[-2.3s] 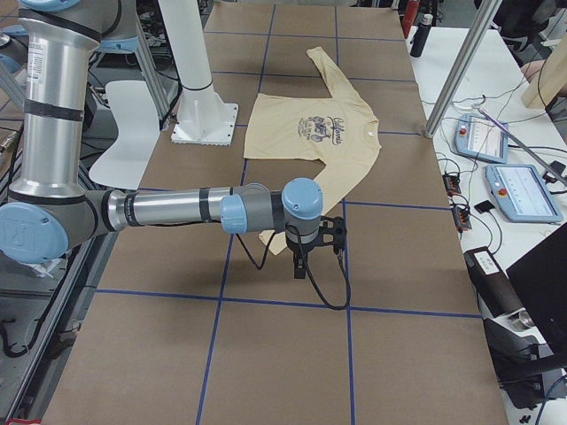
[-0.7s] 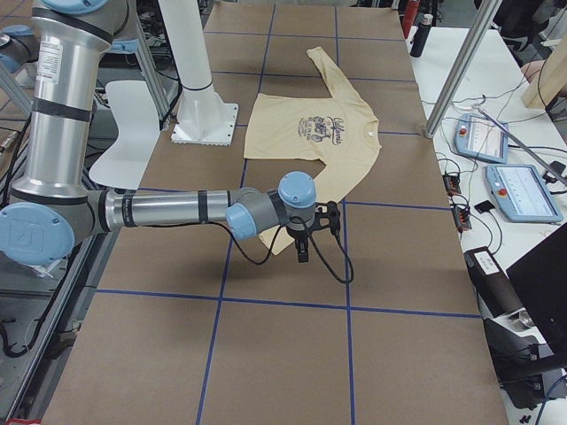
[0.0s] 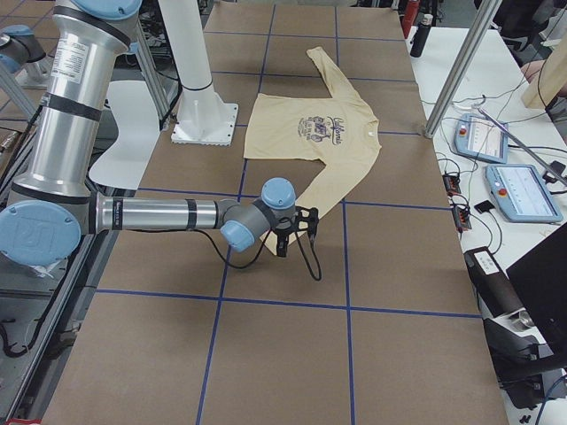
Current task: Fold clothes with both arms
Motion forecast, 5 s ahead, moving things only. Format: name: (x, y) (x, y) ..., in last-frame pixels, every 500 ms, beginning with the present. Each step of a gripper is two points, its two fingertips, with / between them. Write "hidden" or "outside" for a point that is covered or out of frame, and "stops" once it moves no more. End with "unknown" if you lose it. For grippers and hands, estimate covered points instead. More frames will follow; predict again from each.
robot's right gripper: (288, 226)/(285, 251) (284, 234)/(278, 258) (278, 235)/(272, 254) (274, 237)/(268, 256) (278, 238)/(272, 256) (280, 241)/(274, 257) (279, 245)/(276, 254) (279, 246)/(279, 246) (297, 210)/(297, 210) (334, 151)/(333, 151) (346, 104)/(346, 105)

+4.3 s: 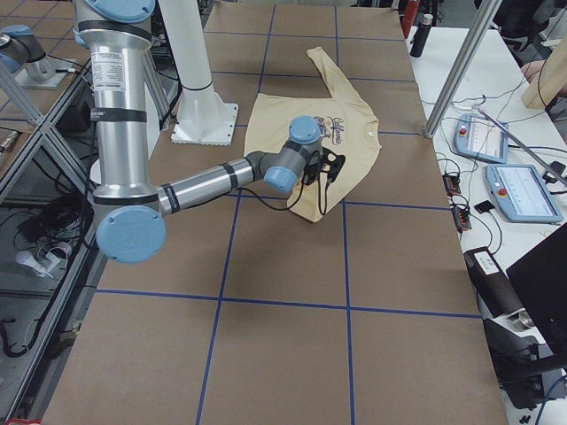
robot's left gripper: outside outside outside outside outside outside outside outside outside (323, 8)/(319, 14) (328, 17)/(323, 22)
robot's right gripper: (316, 179)/(316, 179) (343, 125)/(343, 126) (346, 86)/(346, 86) (338, 69)/(338, 69) (340, 75)/(340, 75) (343, 70)/(343, 70) (349, 70)/(349, 71) (352, 67)/(351, 71) (352, 57)/(345, 73) (339, 82)/(330, 100) (323, 109)/(315, 128)

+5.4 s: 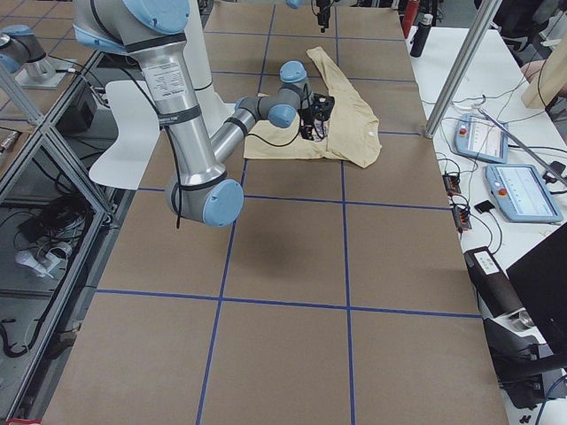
robot's left gripper: (327, 29)/(323, 33) (326, 35)/(323, 39) (325, 42)/(322, 45) (322, 44)/(320, 47) (321, 46)/(319, 48) (320, 46)/(319, 48) (321, 46)/(319, 49) (320, 48)/(319, 48) (318, 45)/(318, 45) (319, 39)/(319, 39) (323, 62)/(323, 62)
robot's right gripper: (319, 121)/(312, 139) (318, 123)/(311, 141) (317, 124)/(310, 142) (317, 124)/(310, 142) (317, 124)/(310, 142) (317, 124)/(310, 142) (317, 124)/(310, 142) (317, 124)/(310, 142) (318, 125)/(311, 143) (317, 129)/(310, 147) (325, 156)/(319, 175)

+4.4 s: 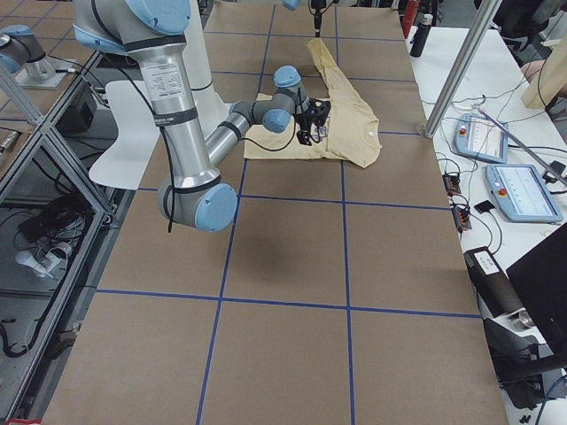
robot's left gripper: (318, 39)/(318, 39) (322, 54)/(322, 54) (330, 85)/(330, 85) (346, 107)/(346, 107) (359, 119)/(359, 119) (361, 131)/(361, 131) (356, 135)/(363, 134) (339, 121)/(348, 120) (321, 93)/(326, 92) (311, 74)/(314, 74) (307, 70)/(309, 72)
robot's right gripper: (318, 126)/(310, 145) (322, 149)/(315, 167) (329, 187)/(326, 206) (329, 217)/(330, 239) (325, 224)/(326, 247) (321, 226)/(321, 249) (318, 224)/(318, 248) (314, 191)/(309, 214) (294, 166)/(284, 186) (266, 156)/(254, 173) (250, 144)/(236, 159)

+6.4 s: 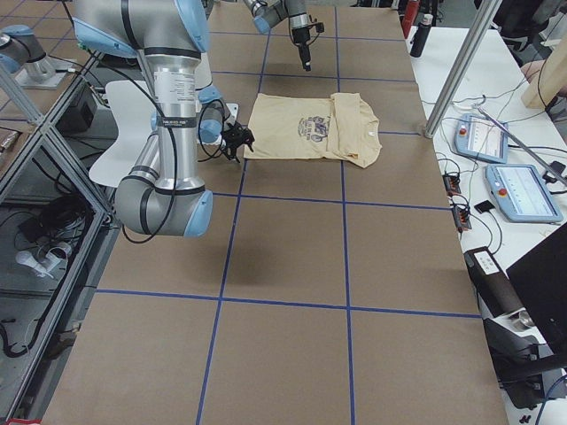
robot's left gripper: (306, 69)/(309, 72) (306, 69)/(309, 71) (306, 70)/(309, 72) (306, 70)/(308, 72) (306, 70)/(308, 72) (299, 73)/(305, 74) (276, 82)/(282, 86) (262, 86)/(268, 92) (259, 91)/(264, 96) stops
robot's right gripper: (252, 152)/(239, 162) (252, 152)/(239, 162) (251, 153)/(240, 162) (249, 153)/(244, 157) (248, 155)/(248, 155) stops

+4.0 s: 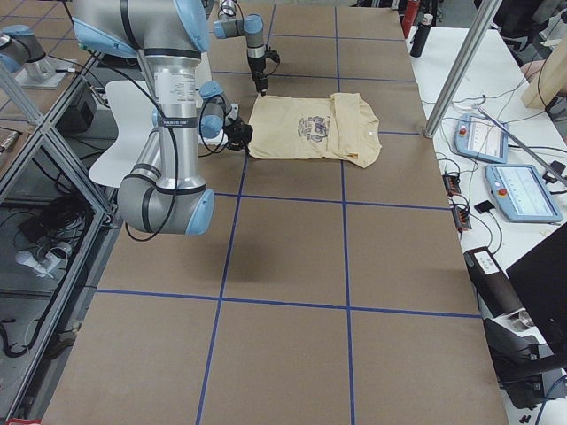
pale yellow long-sleeve shirt: (314, 128) (314, 128) (314, 128) (314, 128) (313, 128) (313, 127) (317, 126) (322, 125) (331, 126) (338, 127) (340, 127)
robot's left gripper: (259, 91)/(264, 96) (259, 92)/(262, 96) (258, 93)/(261, 97) (258, 94)/(261, 96) (259, 94)/(259, 94) (254, 89)/(254, 89) (251, 77)/(251, 77) (279, 70)/(279, 70) (309, 66)/(309, 66) (328, 68)/(328, 68) (347, 78)/(347, 78)
robot's right gripper: (248, 152)/(248, 152) (248, 152)/(248, 152) (248, 152)/(248, 153) (248, 153)/(248, 153) (248, 153)/(248, 153) (249, 151)/(248, 151) (256, 138)/(256, 138) (287, 124)/(287, 124) (328, 128)/(327, 128) (358, 125)/(358, 125) (378, 145)/(377, 145)

